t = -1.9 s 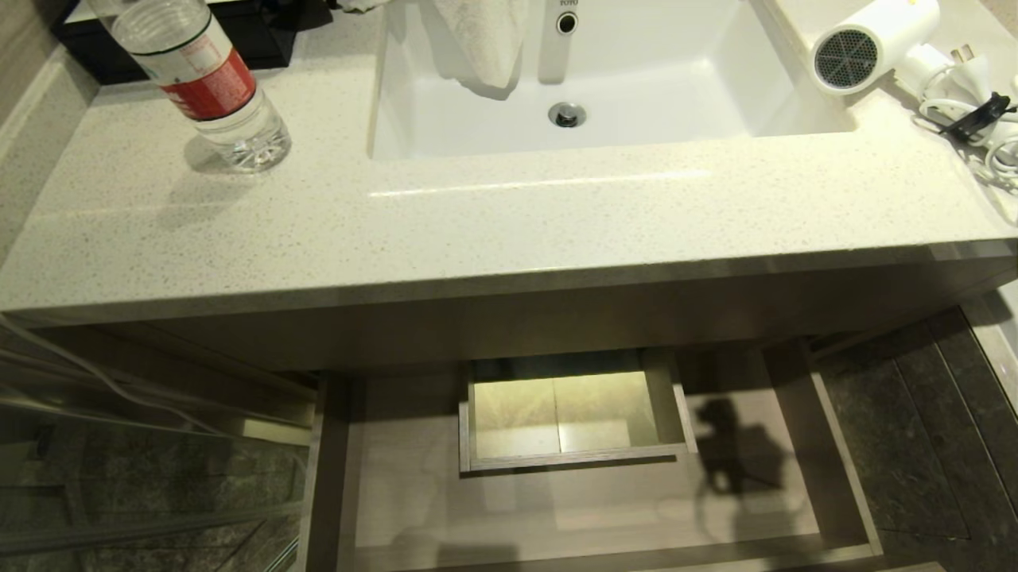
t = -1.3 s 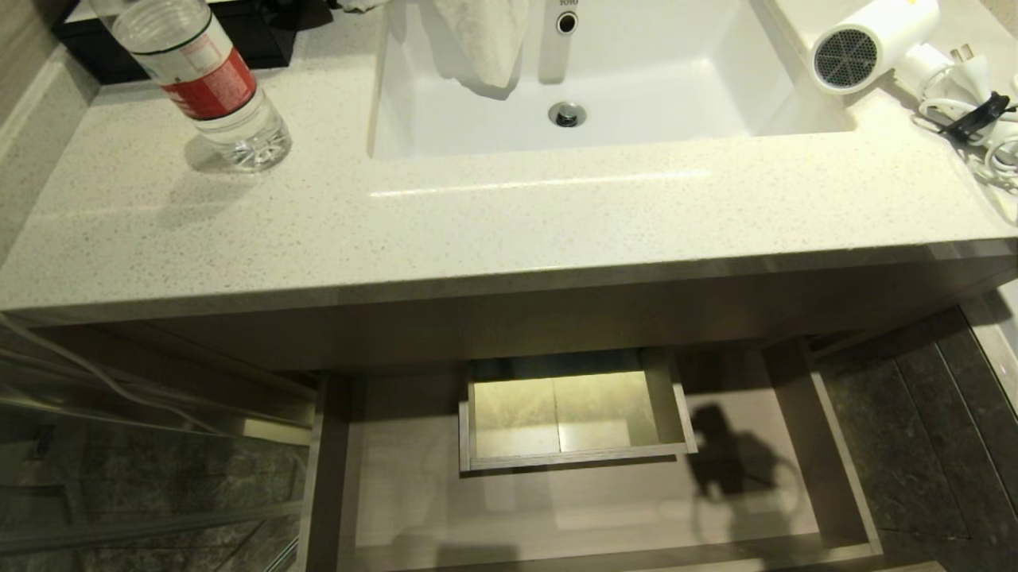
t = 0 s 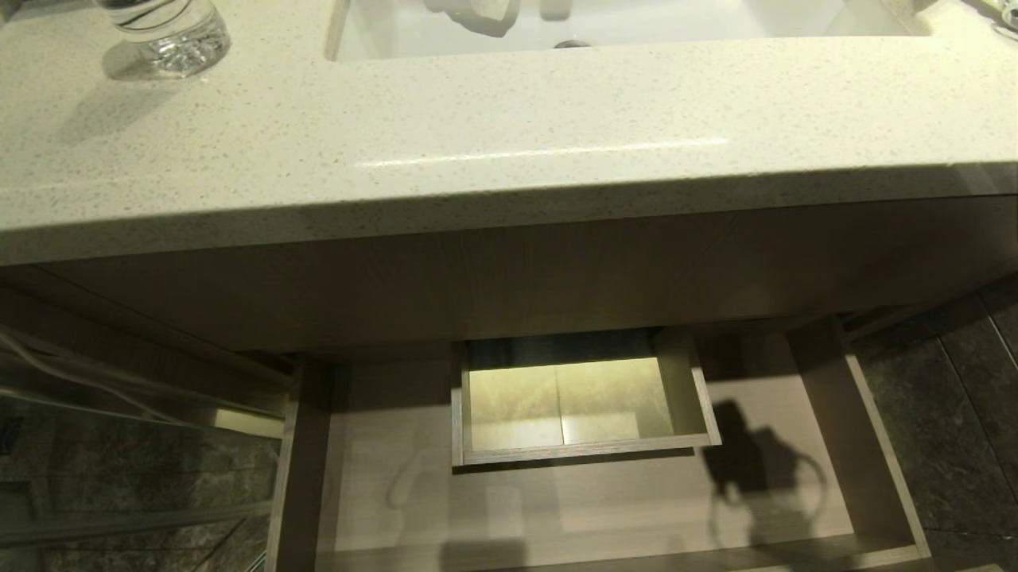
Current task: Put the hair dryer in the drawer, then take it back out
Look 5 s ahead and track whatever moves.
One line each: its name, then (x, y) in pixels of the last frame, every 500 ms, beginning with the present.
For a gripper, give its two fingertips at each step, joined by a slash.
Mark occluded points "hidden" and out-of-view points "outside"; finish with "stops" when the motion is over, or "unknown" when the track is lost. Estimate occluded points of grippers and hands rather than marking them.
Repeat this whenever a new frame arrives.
light wooden drawer: (590, 458) (590, 458) (590, 452) (588, 427) (585, 392) (584, 366) (583, 360) (583, 362) (582, 366) (582, 371) (582, 375)
robot's right gripper: outside outside outside outside outside outside outside outside outside (992, 464)/(995, 463) (938, 512)/(940, 510)

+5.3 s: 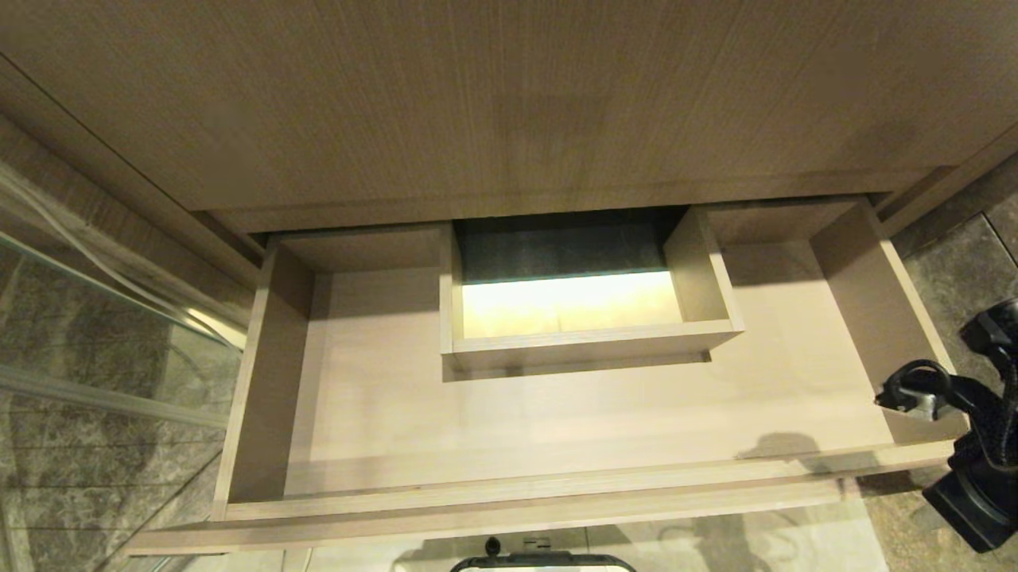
light wooden drawer: (582, 375) (582, 375) (582, 374) (576, 337) (569, 295) (569, 273) (570, 254) (571, 244) stops
robot's right gripper: (922, 512)/(923, 510) (905, 497)/(906, 496) (898, 492)/(899, 490) (873, 433)/(874, 432) (859, 309)/(861, 308) (870, 267)/(872, 265) (872, 273)/(874, 271) (902, 301)/(904, 300) (942, 408)/(944, 406) (972, 568)/(974, 566) outside

